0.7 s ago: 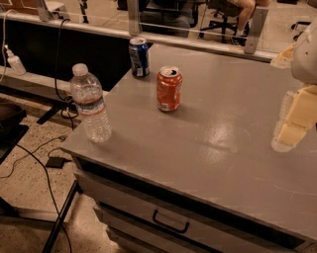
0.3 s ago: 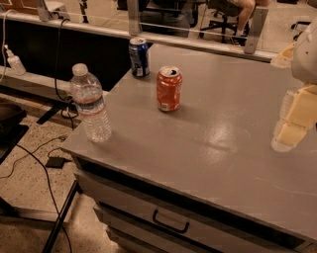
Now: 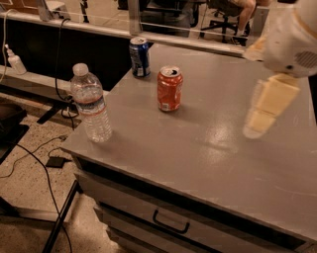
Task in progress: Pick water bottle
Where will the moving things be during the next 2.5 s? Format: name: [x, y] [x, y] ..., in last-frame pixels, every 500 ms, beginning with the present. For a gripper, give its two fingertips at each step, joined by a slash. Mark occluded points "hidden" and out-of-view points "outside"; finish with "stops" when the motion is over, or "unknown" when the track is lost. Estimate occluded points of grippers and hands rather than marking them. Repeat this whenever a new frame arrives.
robot gripper with yellow padded fingers: [251, 134]/[245, 55] [173, 108]/[161, 45] [136, 100]/[124, 44] [119, 102]/[110, 47] [110, 112]/[102, 55] [107, 121]/[98, 62]

